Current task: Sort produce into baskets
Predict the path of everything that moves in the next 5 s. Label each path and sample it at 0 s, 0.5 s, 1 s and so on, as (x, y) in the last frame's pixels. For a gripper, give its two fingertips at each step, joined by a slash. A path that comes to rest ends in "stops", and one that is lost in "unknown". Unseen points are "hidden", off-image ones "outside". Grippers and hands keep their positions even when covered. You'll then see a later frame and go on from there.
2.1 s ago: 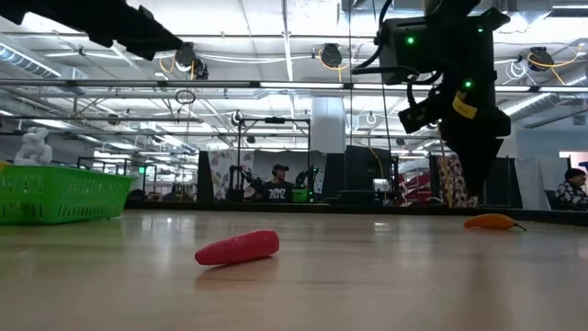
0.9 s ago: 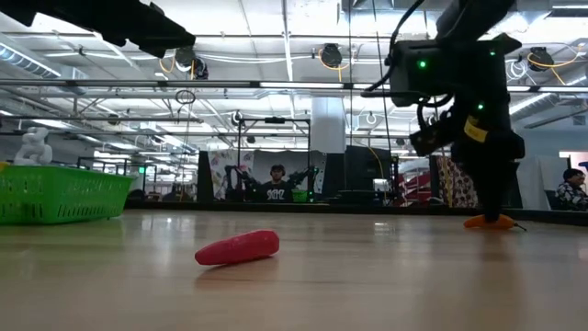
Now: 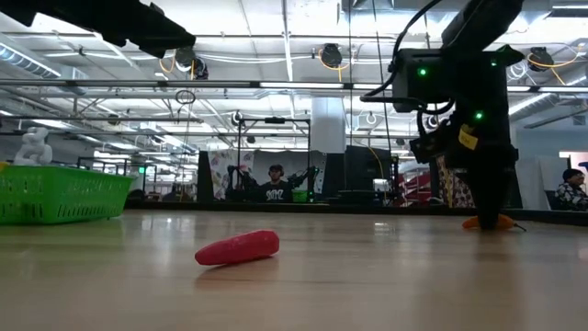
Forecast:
orange chili pepper: (490, 222) (324, 138) hidden hidden hidden hidden hidden hidden hidden hidden hidden
red toy carrot: (238, 248) (238, 248) (238, 248) (238, 248) (238, 248) (238, 248) (238, 248) (238, 248) (238, 248) (241, 248) (257, 248)
robot's left gripper: (194, 40)/(183, 33) (186, 73)/(179, 72) (165, 60)/(165, 58) (164, 60)/(165, 57) (165, 57)/(166, 54) (165, 57)/(166, 54) (165, 57)/(165, 54) (167, 56)/(164, 51) (173, 60)/(170, 56) stops
robot's right gripper: (489, 234)/(490, 233) (329, 150)/(330, 151) (106, 45)/(107, 47) outside outside outside outside (250, 96)/(240, 125) (225, 163)/(207, 169) (236, 196)/(219, 198) (271, 271)/(256, 263)

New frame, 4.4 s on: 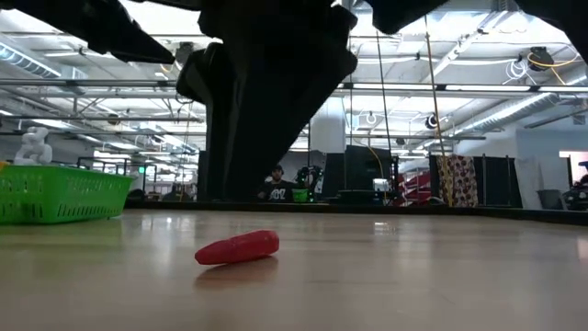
red toy carrot: (238, 248) (254, 248) (264, 247) hidden hidden hidden hidden hidden hidden hidden hidden
robot's left gripper: (175, 61)/(171, 57) (176, 61)/(172, 57) (176, 60)/(173, 56) (176, 60)/(173, 56) (177, 59)/(173, 55) (178, 55)/(175, 51) (177, 58)/(174, 54) (178, 46)/(174, 40) (151, 3)/outside (152, 6)/outside (152, 7)/outside
robot's right gripper: (234, 187)/(216, 190) (274, 271)/(255, 262) (114, 238)/(114, 237) outside outside outside outside outside/(253, 8) outside outside (438, 25)/(438, 25)

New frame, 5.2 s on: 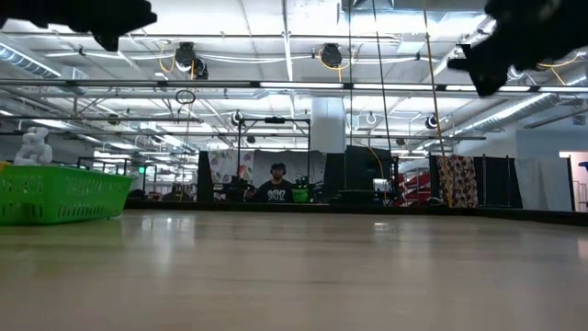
robot's left gripper: (157, 17)/(150, 7) (163, 52)/(157, 41) (160, 45)/(150, 31) (151, 75)/(140, 63) (145, 87)/(136, 75) (154, 92)/(150, 83) stops
robot's right gripper: (445, 60)/(445, 60) (454, 100)/(454, 100) (455, 104)/(455, 104) (459, 110)/(459, 110) (468, 108)/(468, 108) (461, 96)/(461, 96) stops

